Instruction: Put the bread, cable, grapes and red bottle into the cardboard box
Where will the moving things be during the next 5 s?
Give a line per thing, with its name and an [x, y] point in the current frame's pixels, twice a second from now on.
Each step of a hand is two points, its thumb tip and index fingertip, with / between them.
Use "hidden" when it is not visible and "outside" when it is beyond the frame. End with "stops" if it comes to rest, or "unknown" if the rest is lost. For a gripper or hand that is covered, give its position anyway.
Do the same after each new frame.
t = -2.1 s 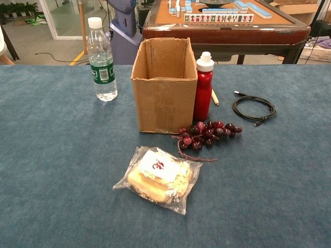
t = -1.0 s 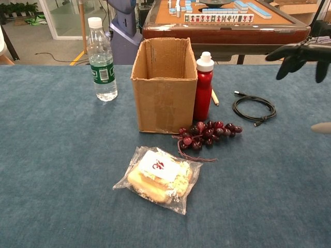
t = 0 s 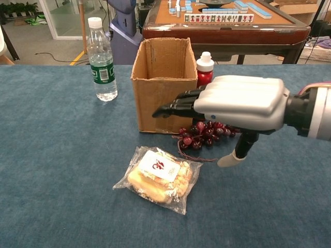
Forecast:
bread in clear plastic bag: [159, 178] [159, 178] [159, 178] [158, 178] [157, 179] [158, 180] [157, 169] [145, 119] [148, 54] [167, 20] [171, 27]
five-fingered robot hand: [219, 164]/[154, 115] [206, 178]/[139, 136] [199, 184]/[131, 149] [193, 188]/[126, 154] [189, 189]/[129, 158] [185, 191]/[134, 162] [178, 179]/[138, 150] [167, 131]/[126, 91] [168, 71]/[130, 25] [179, 38]/[149, 1] [180, 44]/[155, 2]

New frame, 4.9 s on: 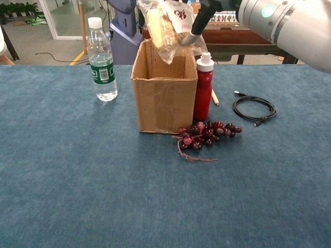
coiled black cable: [254, 108] [254, 108] [254, 108] [254, 108] [254, 108] [254, 108] [254, 108] [254, 108] [255, 109] [258, 105] [268, 81]
five-fingered robot hand: [181, 43]/[155, 3] [174, 45]/[155, 0] [237, 54]/[216, 6] [281, 78]/[259, 44] [297, 103]/[281, 81] [289, 114]/[277, 101] [276, 117]/[267, 107] [271, 122]/[263, 113] [269, 122]/[265, 118] [272, 116]/[269, 111] [281, 88]/[280, 81]

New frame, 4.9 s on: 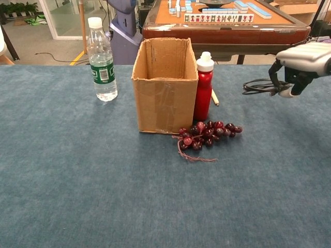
coiled black cable: [266, 87] [268, 47] [247, 9] [201, 22] [189, 61] hidden hidden hidden hidden hidden hidden
five-fingered robot hand: [279, 93]/[278, 86] [284, 55]/[282, 48] [267, 18]/[263, 8] [217, 29]/[215, 21] [201, 54]/[189, 34] [213, 48]/[195, 10] [248, 75]/[226, 42] [250, 115]/[229, 91] [231, 135]/[212, 113] [225, 142]/[206, 120] [222, 147]/[207, 125]

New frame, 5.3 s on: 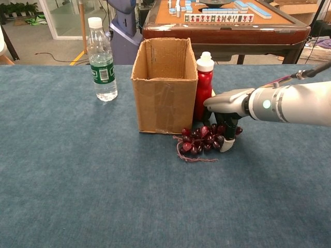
bunch of dark red grapes: [207, 139] [214, 126] [229, 93] [219, 41] [201, 35] [176, 58] [167, 79] [177, 80] stops
five-fingered robot hand: [221, 150]/[207, 127] [228, 139]/[213, 114] [243, 98]/[228, 74] [227, 51]/[216, 22] [207, 45]/[200, 15] [185, 47]/[179, 12] [188, 41]/[182, 0] [220, 49]/[214, 12] [224, 77]/[222, 39] [208, 90]/[209, 53] [200, 95]/[206, 57]

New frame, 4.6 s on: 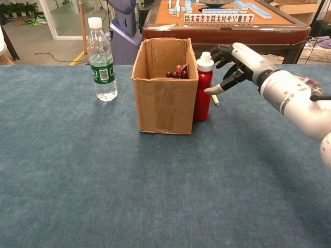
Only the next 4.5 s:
red bottle with white cap: [203, 87] [203, 87] [203, 87] [208, 86] [218, 69] [214, 27] [195, 18] [163, 52] [153, 64] [150, 65]
five-fingered robot hand: [205, 91]/[208, 53] [199, 96]/[205, 58] [199, 99]/[205, 64] [203, 98]/[209, 69] [214, 82]/[221, 50] [212, 39]/[219, 19] [194, 29]/[200, 6] [169, 48]/[183, 17] [240, 42]/[262, 8] outside

